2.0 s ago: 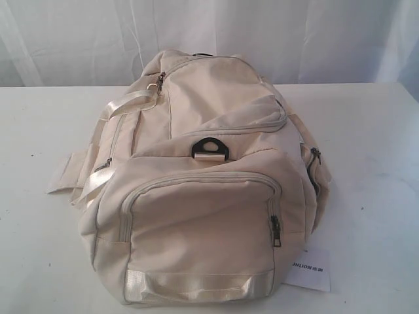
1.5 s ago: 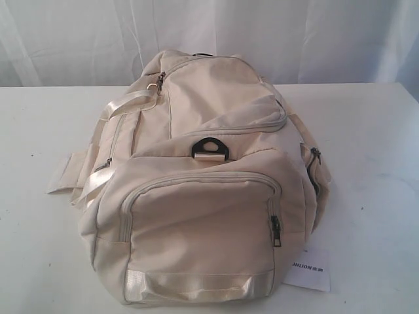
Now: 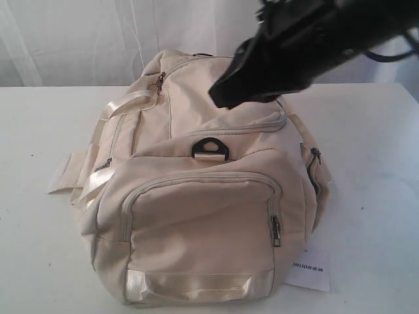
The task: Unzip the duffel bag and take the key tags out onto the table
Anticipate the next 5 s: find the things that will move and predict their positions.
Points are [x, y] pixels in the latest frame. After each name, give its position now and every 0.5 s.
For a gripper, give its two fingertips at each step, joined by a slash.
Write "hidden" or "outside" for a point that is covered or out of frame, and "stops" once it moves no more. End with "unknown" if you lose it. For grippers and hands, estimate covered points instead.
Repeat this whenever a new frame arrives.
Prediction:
beige duffel bag: [200, 183] [203, 184] [206, 184] [228, 179] [250, 173] [255, 171] [255, 171] [243, 173] [224, 180] [209, 187] [209, 187]
robot's left gripper: outside outside outside outside [18, 150]/[20, 151] [118, 92]/[122, 91] [129, 115]/[148, 116] [126, 128]/[128, 128] [86, 150]/[88, 150] [70, 167]/[72, 167] [72, 165]/[74, 166]
robot's right gripper: [226, 101]/[226, 101] [160, 184]/[174, 143] [207, 190]/[207, 188] [289, 158]/[289, 156] [331, 152]/[332, 150] [330, 118]/[362, 92] [312, 111]/[345, 88] [307, 113]/[340, 91] [250, 98]/[280, 82] [115, 115]/[141, 98] [94, 140]/[121, 119]

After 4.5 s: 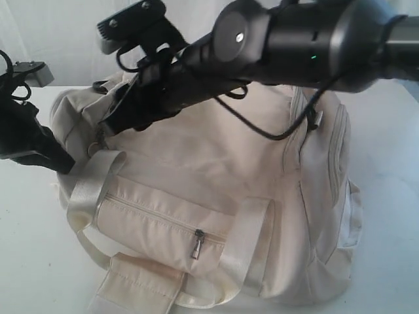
robot's left gripper: [70, 167]/[72, 167] [72, 165]/[74, 166] [73, 156]/[75, 157] [73, 154]/[75, 155] [73, 155]/[75, 156] [74, 154]/[76, 154] [75, 154]/[77, 155] stops
robot's right gripper: [115, 115]/[141, 98] [94, 140]/[121, 119] [86, 162]/[116, 132] [92, 153]/[113, 133] [103, 141]/[104, 140] [112, 124]/[113, 123] [123, 145]/[124, 144] [106, 132]/[133, 117] [99, 147]/[130, 130] [103, 135]/[121, 124] [114, 127]/[131, 115]

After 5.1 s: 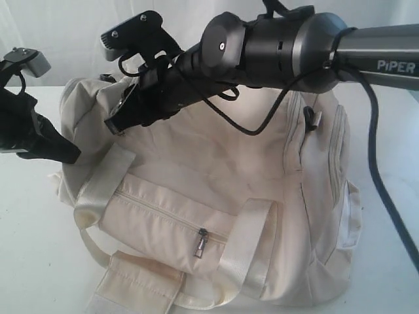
beige duffel bag: [210, 186] [210, 187] [209, 189] [208, 190] [208, 191] [207, 192] [207, 192] stops
robot's left gripper: [78, 156]/[80, 157] [79, 164]/[81, 165] [78, 177]/[81, 178] [72, 188]/[74, 188] [64, 195]/[66, 195] [55, 138]/[79, 142] [107, 106]/[123, 115] [105, 127]/[107, 128] [99, 132]/[101, 133] [94, 136]/[96, 137] [93, 138]/[96, 139]
robot's right gripper: [121, 118]/[139, 106] [127, 102]/[145, 92] [123, 83]/[140, 75] [142, 82]/[158, 75] [139, 82]/[155, 76] [135, 88]/[151, 82] [129, 77]/[145, 71] [130, 76]/[147, 70] [127, 71]/[144, 65] [129, 75]/[145, 70] [140, 80]/[156, 75]

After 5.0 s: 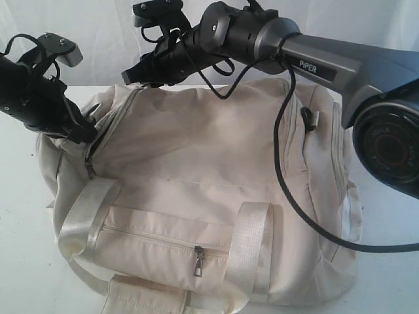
beige duffel bag: [205, 194] [204, 195] [204, 195] [203, 196] [203, 196] [202, 197] [201, 198] stops
robot's left gripper: [93, 138]/[96, 139] [89, 145]/[91, 146] [86, 156]/[88, 157] [86, 127]/[108, 135] [120, 88]/[144, 95] [130, 113]/[141, 117] [131, 124]/[134, 126] [116, 135]/[119, 137] [115, 159]/[118, 161] stops
robot's right gripper: [140, 80]/[156, 75] [150, 88]/[165, 84] [160, 86]/[176, 84] [161, 81]/[175, 80] [155, 80]/[169, 79] [154, 80]/[168, 79] [154, 78]/[167, 76] [163, 84]/[163, 84] [125, 97]/[140, 95] [118, 119]/[139, 116] [135, 106]/[136, 106]

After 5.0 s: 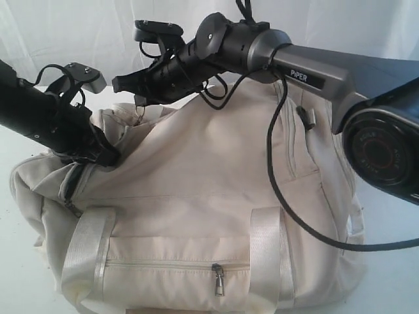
robot's right gripper: [137, 103]/[138, 103] [170, 93]/[171, 93] [201, 76]/[202, 76] [234, 69]/[235, 69] [265, 60]/[266, 60] [287, 63]/[288, 63] [313, 73]/[314, 73] [325, 89]/[326, 89] [329, 115]/[330, 115] [347, 183]/[348, 183] [362, 244]/[363, 244]

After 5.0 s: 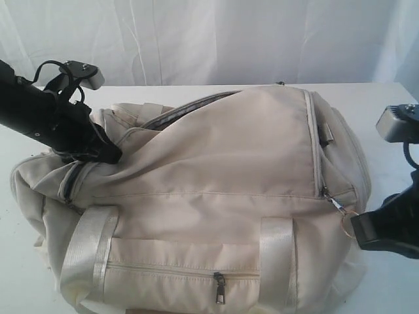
beige duffel bag: [202, 202] [200, 201] [200, 201] [199, 200] [199, 200] [192, 198] [183, 176] [183, 170] stops
robot's left gripper: [119, 158]/[123, 159] [120, 158]/[123, 159] [118, 145]/[122, 146] [95, 116]/[114, 127] [66, 174]/[68, 176] [77, 172]/[78, 174] [80, 173]/[82, 174] [85, 172]/[86, 173] [86, 172]/[87, 173] [88, 171]/[89, 172] [69, 157]/[70, 159]
robot's right gripper: [362, 243]/[363, 243] [345, 273]/[380, 269] [345, 299]/[390, 291] [340, 273]/[379, 268] [301, 268]/[312, 267] [263, 278]/[265, 278] [242, 241]/[243, 241] [229, 149]/[231, 149] [223, 69]/[252, 66] [233, 60]/[235, 60] [204, 176]/[205, 175]

